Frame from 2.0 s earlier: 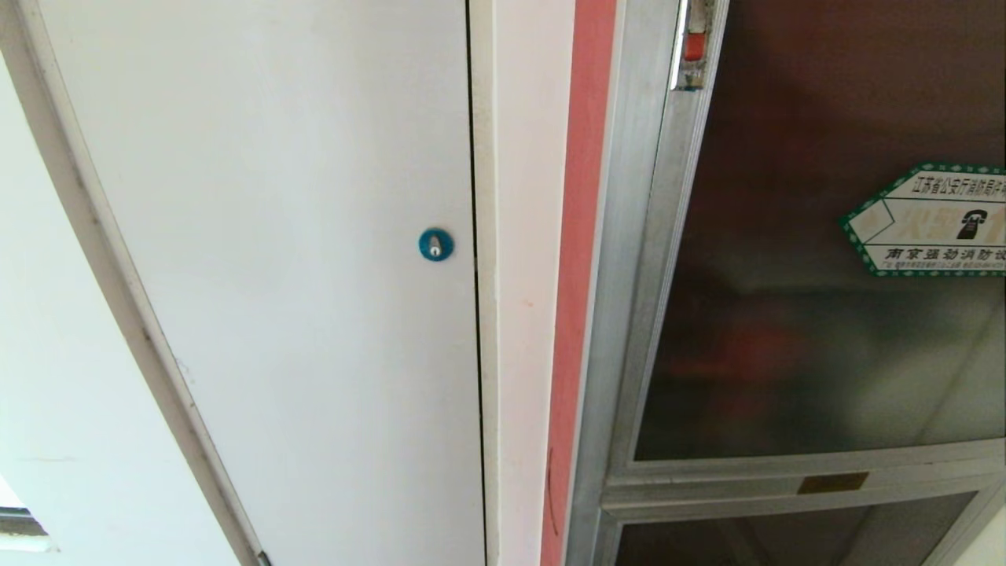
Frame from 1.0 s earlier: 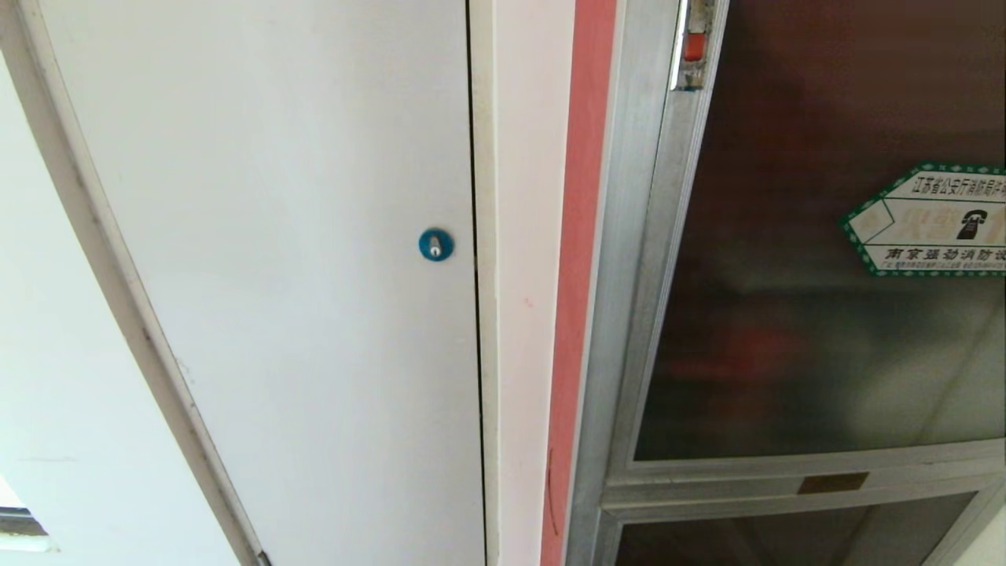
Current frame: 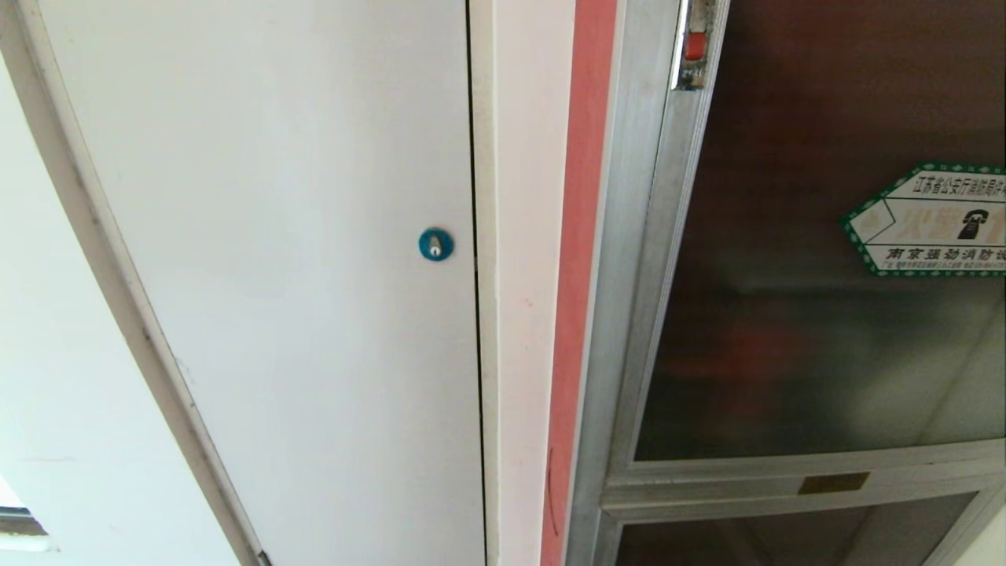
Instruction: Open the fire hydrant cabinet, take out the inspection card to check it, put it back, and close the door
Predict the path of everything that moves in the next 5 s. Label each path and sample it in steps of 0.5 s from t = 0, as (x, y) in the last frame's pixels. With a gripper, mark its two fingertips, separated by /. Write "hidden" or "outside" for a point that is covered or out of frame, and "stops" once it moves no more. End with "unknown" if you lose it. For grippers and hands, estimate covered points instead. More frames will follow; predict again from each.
robot's right gripper: outside outside (756, 25)/(756, 26) (727, 45)/(728, 46) (721, 61)/(722, 61) (734, 44)/(735, 44) (759, 26)/(761, 27) (765, 88)/(767, 88) (767, 46)/(789, 46) (716, 17)/(808, 23) (679, 14)/(795, 24)

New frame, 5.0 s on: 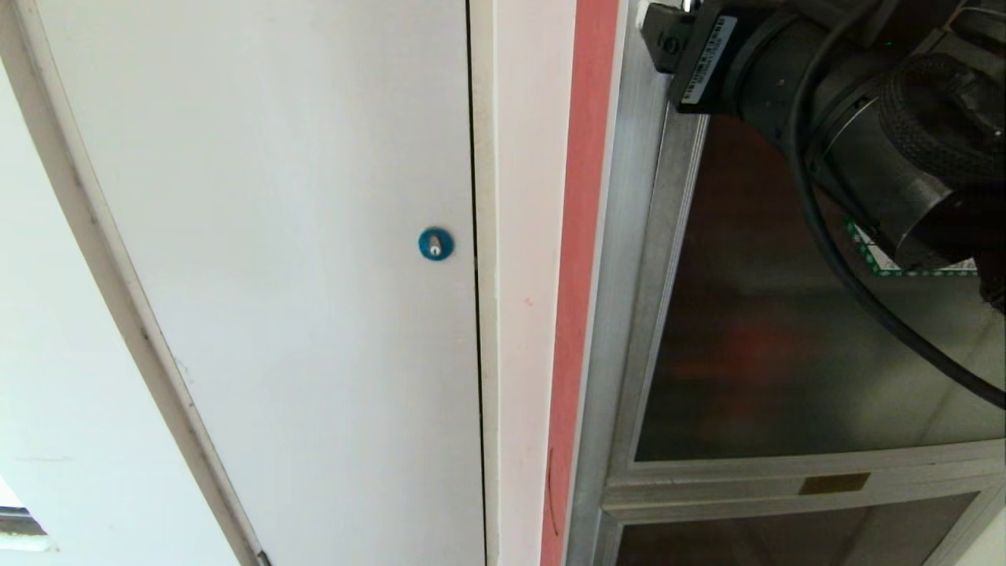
aluminium-framed glass cabinet door: (835, 228) (832, 228) (832, 228) (837, 232) (843, 235) (849, 239) stops
robot's right gripper: (679, 14)/(795, 24) (692, 8)/(778, 16) (729, 15)/(738, 16) (738, 10)/(748, 11) outside outside outside outside (824, 26)/(940, 28) outside outside

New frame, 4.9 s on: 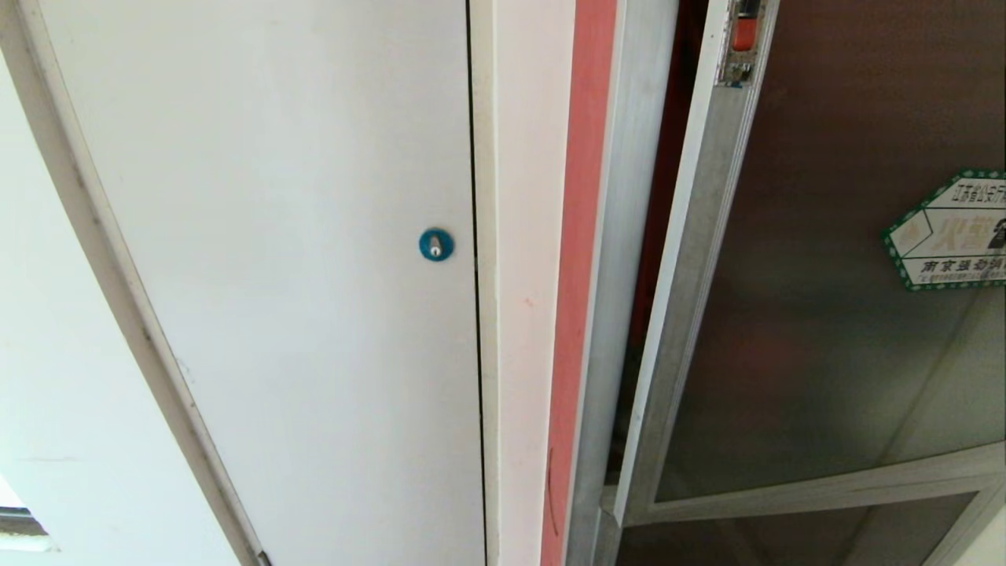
robot's left gripper: outside outside outside outside outside outside outside outside outside (244, 231)/(244, 233) (541, 222)/(545, 223)

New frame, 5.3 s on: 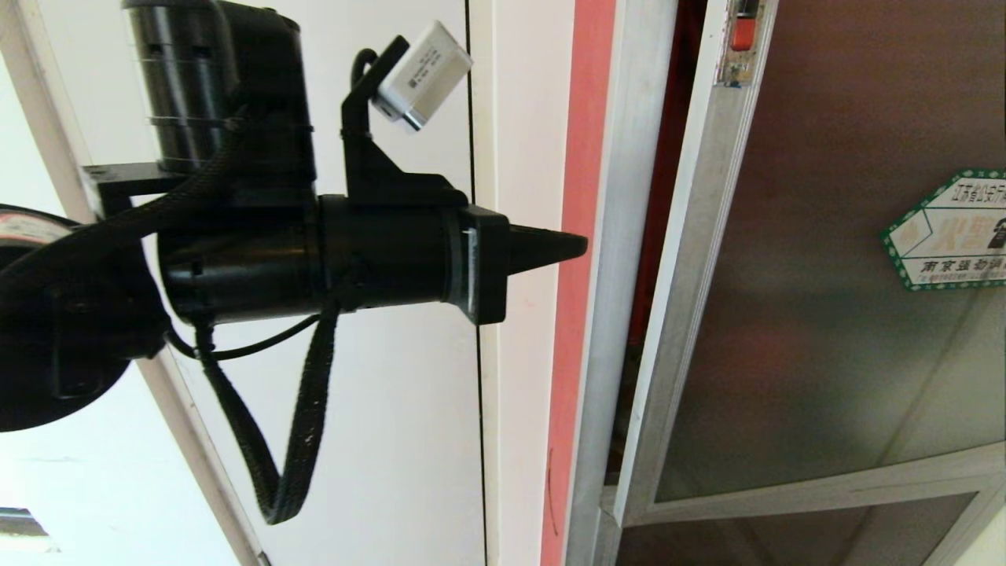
aluminium-framed glass cabinet door: (849, 242) (849, 242) (849, 242) (849, 242) (868, 258) (898, 301) (956, 437) hidden hidden hidden hidden
robot's left gripper: (611, 228)/(614, 229) (666, 242)/(670, 243) (663, 244)/(666, 245) (689, 253)/(692, 254) (714, 267)/(718, 269) (785, 323)/(791, 325) (914, 433)/(921, 438) (1001, 506)/outside outside outside (982, 536)/(989, 542)

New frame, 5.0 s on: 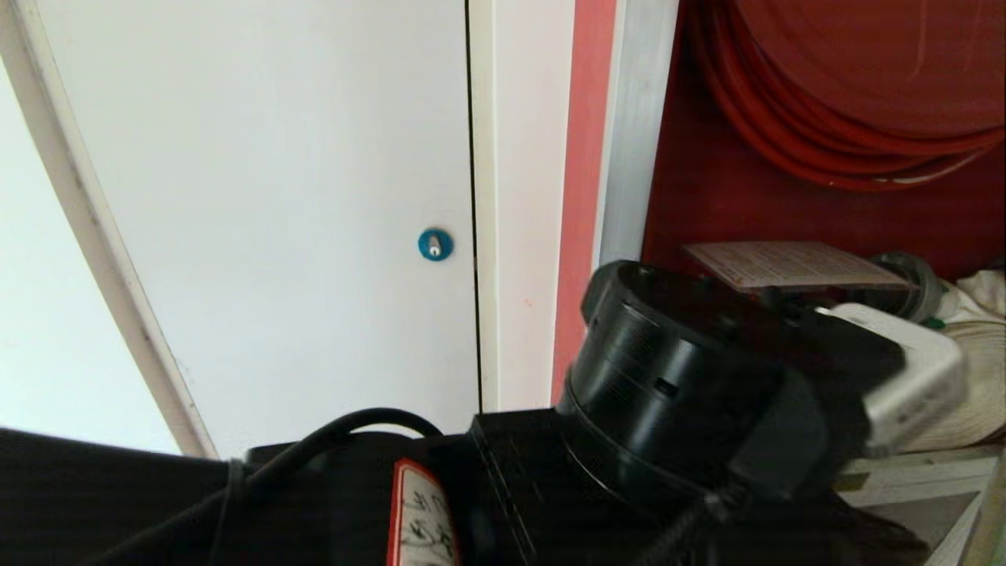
robot's left gripper: (982, 536)/(989, 542) (654, 367)/(658, 368) (456, 319)/(458, 320) (251, 274)/(254, 274) outside outside outside outside outside stops

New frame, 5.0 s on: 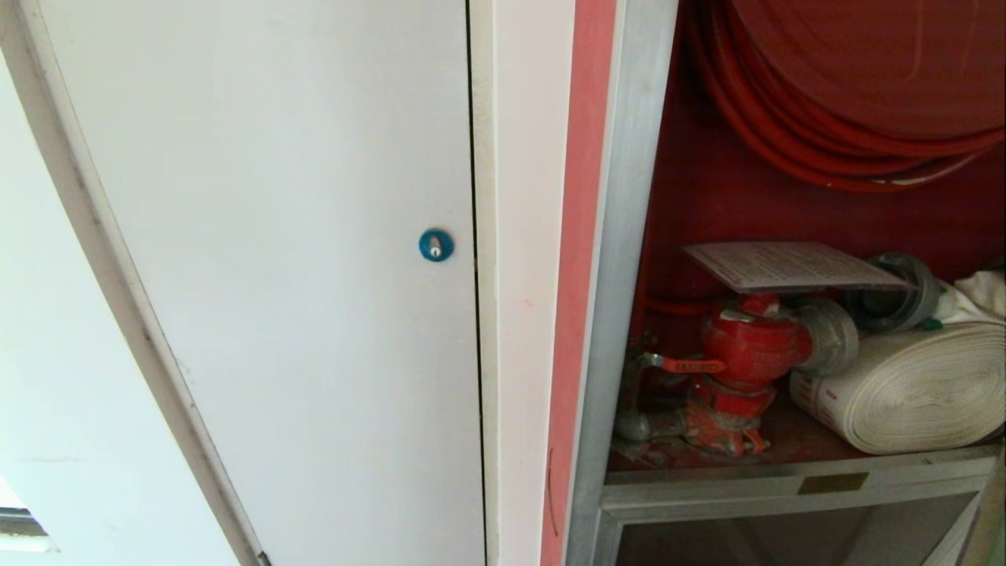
aluminium-framed glass cabinet door: hidden hidden (940, 390) (872, 239) (841, 217) stops
robot's right gripper: outside outside outside outside outside outside outside outside outside (962, 409)/(962, 408) (741, 315)/(742, 315)

